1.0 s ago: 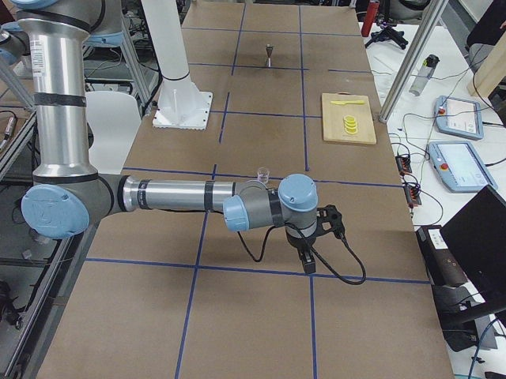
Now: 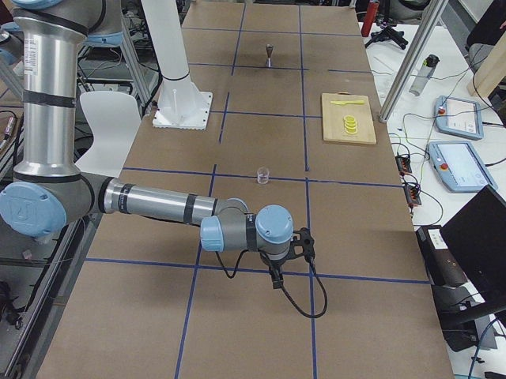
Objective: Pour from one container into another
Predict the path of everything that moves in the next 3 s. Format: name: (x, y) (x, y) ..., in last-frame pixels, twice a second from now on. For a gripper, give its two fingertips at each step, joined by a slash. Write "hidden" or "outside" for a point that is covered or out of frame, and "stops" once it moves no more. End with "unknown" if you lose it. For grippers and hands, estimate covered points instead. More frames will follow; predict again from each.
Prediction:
robot's right gripper: (271, 254)/(275, 282) (280, 246)/(287, 274) (276, 253)/(284, 280) (270, 256)/(278, 284) (270, 257)/(277, 285) (269, 257)/(276, 285) (267, 259)/(273, 287)

